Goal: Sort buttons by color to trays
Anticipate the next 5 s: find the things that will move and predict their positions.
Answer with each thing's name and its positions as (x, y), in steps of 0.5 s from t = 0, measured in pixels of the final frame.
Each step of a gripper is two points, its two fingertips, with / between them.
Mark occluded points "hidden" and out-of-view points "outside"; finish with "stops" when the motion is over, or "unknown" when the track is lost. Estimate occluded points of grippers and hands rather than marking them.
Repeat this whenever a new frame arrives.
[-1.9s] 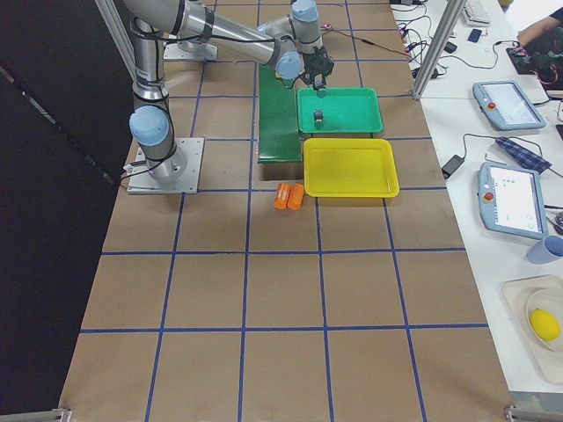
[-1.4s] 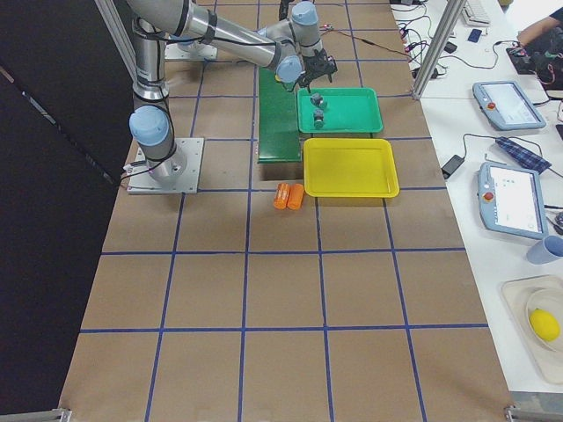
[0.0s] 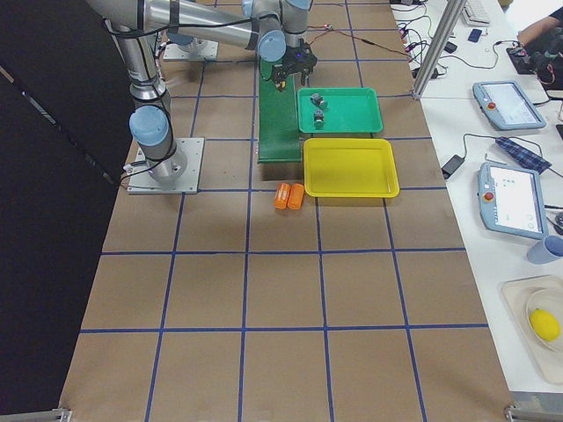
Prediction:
yellow push button: (281, 83) (281, 85) (281, 88) (281, 91) (281, 94) (281, 97) (281, 100) (281, 102) (282, 107) (299, 128) (315, 149)
robot's left gripper: (288, 7)/(287, 15) outside outside outside outside stops
robot's right gripper: (302, 86)/(281, 92) (302, 88)/(281, 94) (298, 88)/(277, 92) (297, 89)/(276, 93) (299, 87)/(278, 92) (296, 89)/(276, 93) (290, 95)/(270, 100) (287, 100)/(267, 104) (285, 102)/(275, 105) (308, 103)/(299, 107) (326, 145)/(318, 151)

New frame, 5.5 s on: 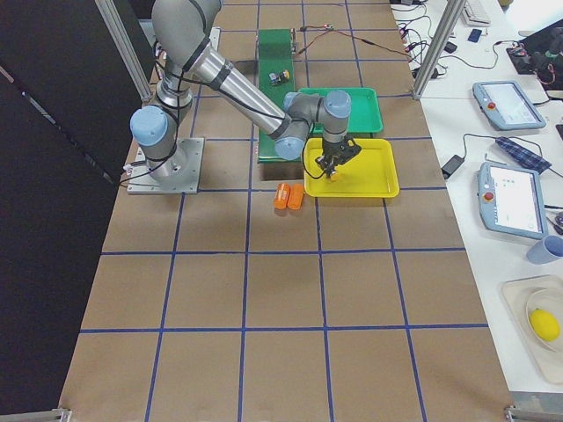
yellow push button: (279, 77) hidden hidden hidden (280, 90) (280, 93) (280, 96) (280, 99) (280, 101) (281, 104) (295, 108)
robot's right gripper: (335, 166)/(326, 172) (342, 161)/(324, 173) (336, 134)/(317, 147) (316, 101)/(299, 115) (302, 83)/(298, 102) (297, 82)/(302, 100) (296, 88)/(301, 106) (292, 87)/(296, 105) (277, 90)/(280, 108) (274, 99)/(276, 116) (278, 107)/(278, 115)

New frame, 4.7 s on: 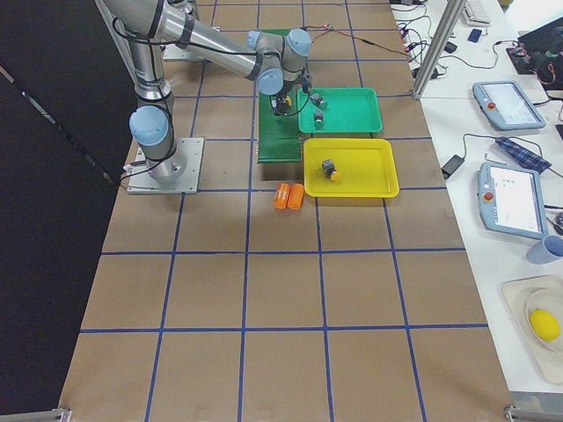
yellow push button: (281, 105) (300, 109) (319, 114) (336, 127) (344, 158) stops
robot's right gripper: (274, 101)/(276, 116) (281, 106)/(282, 114) (308, 103)/(308, 110) (339, 134)/(340, 143) (333, 125)/(336, 143) (302, 89)/(304, 108) (285, 80)/(288, 97) (287, 69)/(291, 86) (282, 69)/(285, 88) (280, 65)/(279, 84) (280, 64)/(278, 83)

